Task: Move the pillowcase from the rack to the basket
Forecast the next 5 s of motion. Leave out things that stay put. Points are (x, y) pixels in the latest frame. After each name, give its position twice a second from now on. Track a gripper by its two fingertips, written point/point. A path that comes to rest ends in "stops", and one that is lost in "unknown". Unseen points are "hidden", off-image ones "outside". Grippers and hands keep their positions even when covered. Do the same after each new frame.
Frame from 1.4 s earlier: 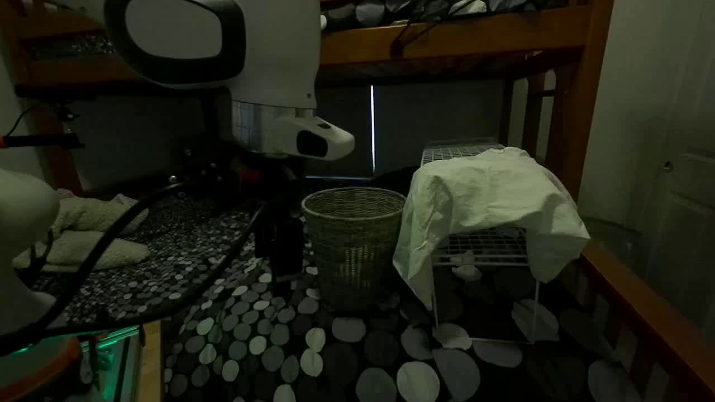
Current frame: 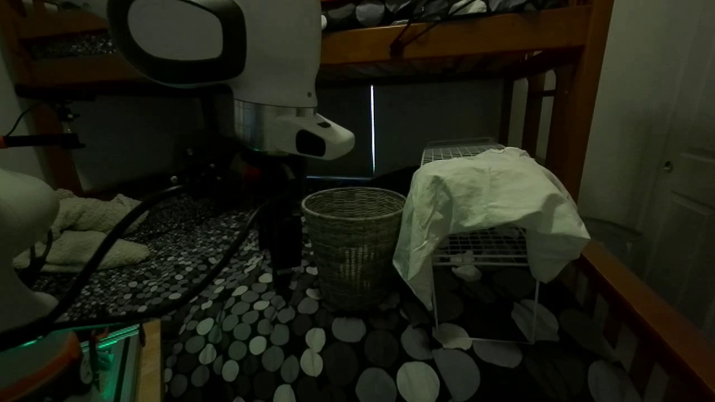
gripper: (282, 286)/(267, 251) (326, 183)/(318, 155) (420, 153)/(408, 128) (438, 160)/(424, 136) (434, 182)/(426, 158) (446, 186)/(442, 172) (447, 182)/(445, 179) (447, 163)/(446, 162) (447, 154)/(445, 151) (448, 172)/(439, 156) (459, 179)/(452, 163)

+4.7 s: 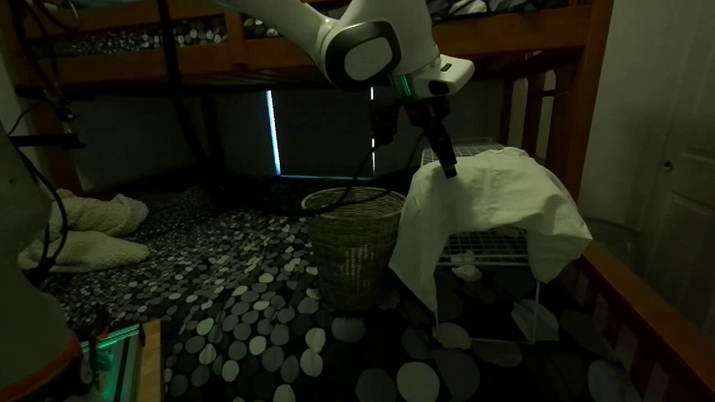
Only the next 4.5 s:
white pillowcase: (484, 210) (484, 209) (484, 208) (461, 185) (413, 138) (365, 91) (347, 110) (338, 145) (336, 180) (345, 213)
gripper: (452, 176)/(441, 156) (461, 179)/(456, 167) (462, 175)/(461, 173) (464, 149)/(464, 148) (427, 66)/(426, 65) outside (356, 0)/outside (329, 61)/(328, 61) (344, 101)/(344, 101) (363, 123)/(360, 121)

